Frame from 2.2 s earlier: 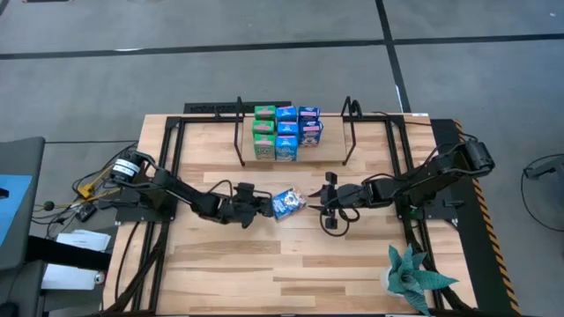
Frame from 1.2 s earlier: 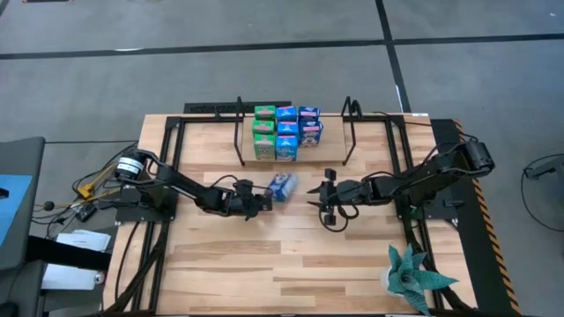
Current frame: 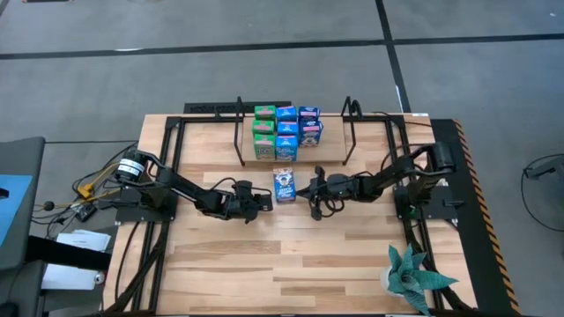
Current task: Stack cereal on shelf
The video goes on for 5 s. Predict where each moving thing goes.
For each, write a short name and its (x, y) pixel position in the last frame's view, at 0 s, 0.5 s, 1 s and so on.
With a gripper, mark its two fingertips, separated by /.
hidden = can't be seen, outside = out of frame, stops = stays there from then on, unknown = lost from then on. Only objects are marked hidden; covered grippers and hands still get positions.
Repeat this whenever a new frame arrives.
dark blue cereal box: (284, 186) (284, 186) (284, 188) (284, 197) (285, 200) (293, 201) (296, 200) (295, 199) (294, 198) (292, 194) (291, 191)
robot's left gripper: (267, 198)/(267, 198) (267, 199)/(267, 199) (268, 199)/(268, 199) (268, 199)/(268, 199) (268, 199)/(268, 199) (270, 197)/(270, 197) (272, 195)/(272, 195) (283, 192)/(283, 192) (281, 195)/(281, 195) (282, 199)/(282, 199) (276, 203)/(276, 203)
robot's right gripper: (295, 193)/(296, 192) (296, 187)/(296, 186) (292, 193)/(293, 192) (295, 203)/(295, 202) (296, 207)/(296, 206) (300, 209)/(300, 208) (301, 211)/(301, 211) (301, 211)/(301, 210) (301, 209)/(301, 209) (301, 210)/(301, 209) (305, 204)/(305, 204)

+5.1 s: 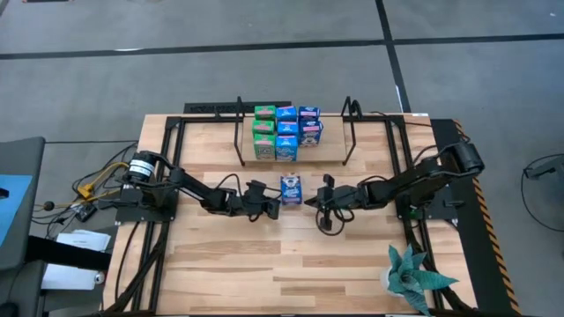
robot's left gripper: (277, 203)/(277, 203) (277, 200)/(277, 200) (278, 199)/(278, 199) (278, 199)/(278, 199) (278, 197)/(278, 197) (279, 197)/(279, 197) (279, 197)/(279, 197) (279, 197)/(279, 197) (280, 198)/(280, 198) (277, 199)/(277, 199) (284, 191)/(284, 191)
robot's right gripper: (305, 203)/(305, 203) (304, 193)/(304, 191) (300, 196)/(300, 195) (306, 201)/(307, 200) (309, 198)/(309, 197) (302, 192)/(302, 192) (301, 196)/(301, 195) (304, 198)/(305, 197) stops

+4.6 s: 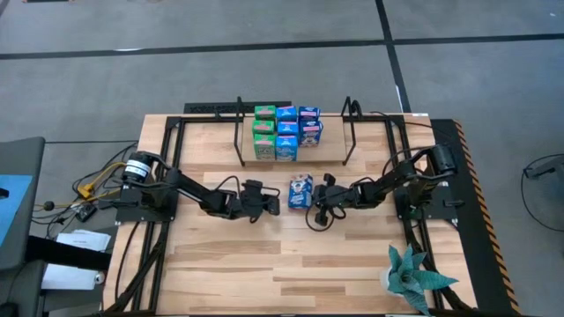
dark blue cereal box: (300, 193) (300, 193) (298, 192) (297, 192) (297, 192) (297, 192) (298, 192) (301, 194) (307, 200) (311, 207) (312, 209)
robot's left gripper: (278, 197)/(278, 197) (287, 193)/(287, 193) (291, 196)/(291, 196) (290, 197)/(290, 197) (290, 197)/(290, 197) (285, 182)/(285, 182) (287, 175)/(287, 175) (298, 182)/(298, 182) (311, 192)/(311, 192) (316, 199)/(316, 199) (315, 200)/(315, 200)
robot's right gripper: (306, 199)/(306, 198) (306, 199)/(306, 199) (307, 200)/(307, 199) (314, 206)/(315, 202) (306, 198)/(303, 182) (302, 196)/(297, 180) (304, 194)/(300, 179) (309, 195)/(303, 180) (316, 202)/(308, 188) (322, 211)/(314, 197) (323, 214)/(314, 196)

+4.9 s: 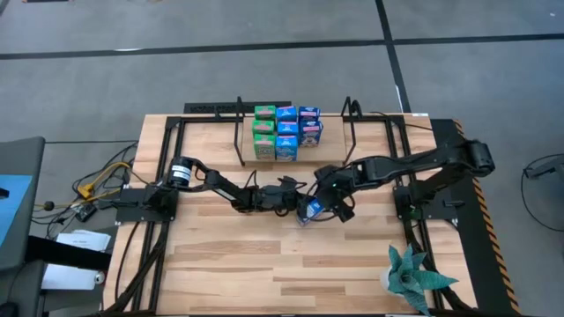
dark blue cereal box: (312, 209) (311, 209) (311, 210) (312, 210) (315, 209) (328, 203) (342, 178) (341, 160) (346, 153) (350, 148) (348, 152)
robot's left gripper: (316, 200)/(316, 200) (311, 201)/(311, 201) (310, 201)/(310, 201) (310, 201)/(310, 201) (313, 200)/(313, 200) (317, 190)/(317, 191) (320, 191)/(321, 197) (334, 181)/(334, 191) (332, 162)/(334, 173) (343, 159)/(346, 172) (343, 156)/(346, 169)
robot's right gripper: (323, 212)/(314, 195) (322, 214)/(313, 197) (326, 218)/(317, 202) (325, 215)/(319, 203) (326, 215)/(322, 205) (340, 209)/(337, 199) (351, 186)/(351, 175) (347, 172)/(348, 162) (357, 166)/(357, 157) (353, 163)/(352, 154) (353, 169)/(352, 159)

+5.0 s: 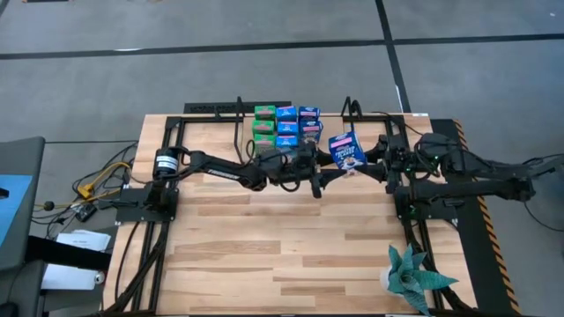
dark blue cereal box: (348, 152) (345, 154) (343, 156) (339, 178) (336, 188) (333, 191) (332, 192) (331, 190) (324, 173) (316, 151) (312, 145)
robot's left gripper: (343, 156)/(346, 169) (344, 159)/(345, 170) (344, 163)/(345, 171) (333, 184)/(335, 192) (328, 192)/(330, 199) (325, 194)/(327, 203) (325, 194)/(326, 202) (324, 194)/(325, 203) (289, 178)/(293, 190) (270, 153)/(276, 166) (267, 151)/(273, 163)
robot's right gripper: (353, 169)/(352, 159) (350, 170)/(348, 160) (351, 172)/(350, 161) (358, 178)/(360, 160) (339, 188)/(339, 166) (333, 195)/(330, 176) (334, 194)/(331, 179) (333, 190)/(332, 183) (329, 175)/(328, 168) (318, 153)/(317, 146) (313, 148)/(312, 141)

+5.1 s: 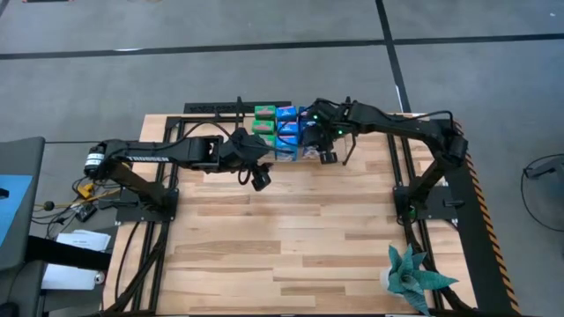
robot's left gripper: (267, 151)/(273, 163) (267, 151)/(273, 163) (267, 151)/(273, 164) (267, 151)/(273, 164) (267, 151)/(273, 163) (270, 146)/(272, 163) (219, 131)/(221, 147) (221, 155)/(223, 166) (227, 170)/(229, 179) (225, 175)/(226, 184) (225, 181)/(227, 190)
robot's right gripper: (312, 147)/(311, 140) (311, 149)/(309, 141) (310, 148)/(309, 137) (310, 149)/(309, 136) (312, 147)/(309, 130) (343, 120)/(344, 100) (399, 142)/(402, 121) (380, 159)/(381, 145) (362, 161)/(365, 149) (358, 167)/(361, 160) (360, 163)/(366, 165)

